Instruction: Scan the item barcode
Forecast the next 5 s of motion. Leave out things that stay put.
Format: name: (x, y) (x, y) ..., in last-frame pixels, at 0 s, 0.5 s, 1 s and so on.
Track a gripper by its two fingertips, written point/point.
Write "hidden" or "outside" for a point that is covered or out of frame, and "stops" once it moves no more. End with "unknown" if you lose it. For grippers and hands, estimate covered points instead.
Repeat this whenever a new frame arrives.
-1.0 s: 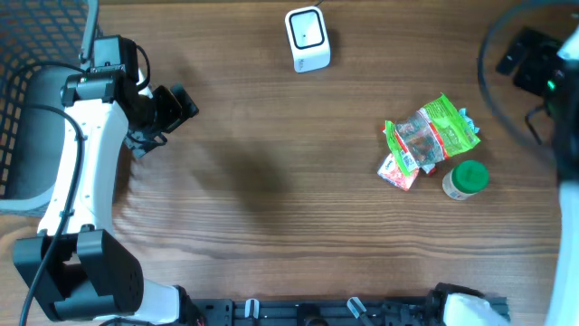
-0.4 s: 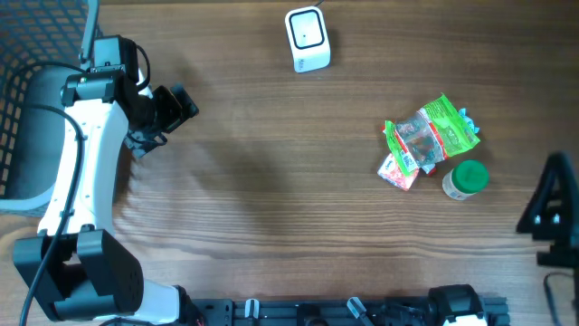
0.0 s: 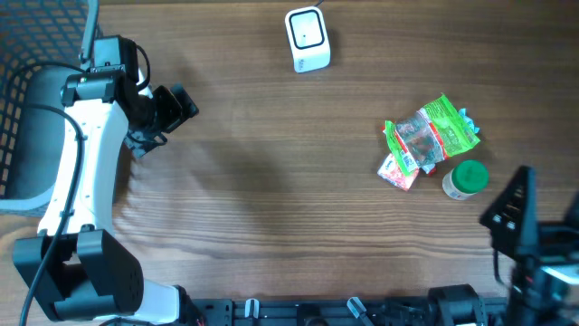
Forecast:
robot's left gripper: (160, 141)/(196, 113) (160, 141)/(196, 113) (160, 141)/(196, 113) (160, 141)/(196, 113) (160, 141)/(195, 113) (111, 146)/(157, 120) (107, 224)/(157, 213) (105, 190)/(155, 190) (123, 158)/(168, 162) (142, 178)/(182, 168) (140, 174)/(190, 172)
robot's right gripper: (517, 163)/outside (442, 158)/(496, 154) (410, 167)/(458, 165) stops

